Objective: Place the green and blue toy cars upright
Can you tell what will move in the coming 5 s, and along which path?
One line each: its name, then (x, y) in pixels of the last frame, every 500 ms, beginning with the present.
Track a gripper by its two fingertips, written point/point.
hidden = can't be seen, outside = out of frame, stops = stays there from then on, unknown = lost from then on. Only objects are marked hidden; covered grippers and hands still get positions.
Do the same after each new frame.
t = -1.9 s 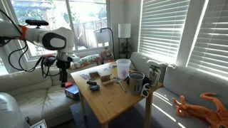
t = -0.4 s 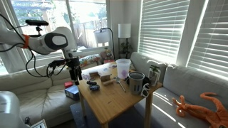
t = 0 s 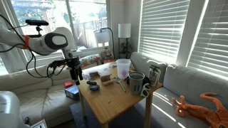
green toy car: (92, 83) (92, 83) (92, 83) (92, 83) (92, 83) (92, 83) (92, 83) (92, 84) (92, 84) (91, 83) (87, 82)
gripper: (79, 84)/(82, 80) (80, 84)/(83, 80) (84, 85)/(87, 80) (87, 84)/(89, 79) (89, 85)/(90, 79) (89, 85)/(91, 79) (88, 85)/(89, 80) (89, 85)/(90, 82) (89, 86)/(89, 84) (88, 85)/(89, 83) (85, 83)/(86, 79)

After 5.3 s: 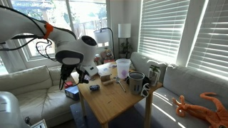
green toy car: (84, 81) (81, 81) (79, 80) hidden hidden hidden hidden hidden hidden hidden hidden
gripper: (80, 83)/(81, 80) (80, 83)/(80, 79) (75, 80)/(75, 76) (72, 81)/(74, 77) (75, 82)/(77, 78) (73, 81)/(75, 77) (74, 83)/(77, 79) (78, 85)/(82, 82) (80, 87)/(84, 84) (80, 88)/(84, 85) (83, 93)/(87, 90)

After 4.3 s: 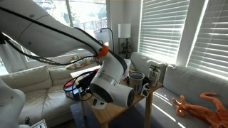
gripper: (80, 87)/(84, 85) (82, 91)/(85, 89) (87, 94)/(90, 92) (88, 94)/(91, 91) (86, 94)/(91, 91) (84, 94)/(95, 89) (81, 95)/(93, 88) (82, 90)/(92, 81) (84, 91)/(93, 82) (84, 91)/(90, 82) (84, 91)/(90, 82)

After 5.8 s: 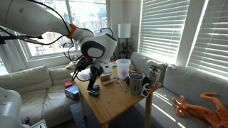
blue toy car: (94, 87) (94, 87) (94, 87) (94, 87) (94, 87) (94, 86) (94, 86) (94, 87) (93, 85) (91, 84) (89, 82)
gripper: (89, 90)/(92, 82) (91, 90)/(93, 84) (92, 90)/(94, 82) (92, 90)/(93, 85) (93, 88)/(93, 84) (93, 89)/(95, 82) (91, 89)/(93, 81) (90, 89)/(91, 84) (89, 88)/(90, 85) (83, 82)/(84, 78) (81, 83)/(84, 79)

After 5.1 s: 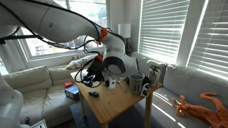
blue toy car: (88, 82) (90, 86) (92, 89) hidden (99, 95) (100, 97) hidden hidden hidden hidden hidden
gripper: (81, 83)/(84, 79) (84, 84)/(87, 80) (89, 86)/(94, 83) (91, 87)/(95, 84) (92, 90)/(97, 87) (92, 95)/(97, 91) (96, 96)/(102, 93) (99, 97)/(105, 94) (103, 101)/(109, 98) (103, 102)/(109, 99) (103, 104)/(110, 101)

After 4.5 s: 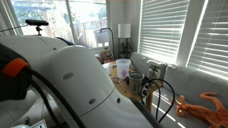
blue toy car: hidden hidden hidden hidden (116, 110) (113, 111) (110, 109) (108, 104) (106, 100) (107, 96) (107, 96)
gripper: (103, 102)/(109, 99) (104, 104)/(110, 101) (106, 112)/(113, 110) (107, 111)/(114, 108) (111, 109)/(116, 106) (109, 106)/(115, 103) (106, 101)/(111, 99) (104, 99)/(109, 96) (102, 98)/(113, 91) (97, 93)/(108, 83) (91, 82)/(99, 71)

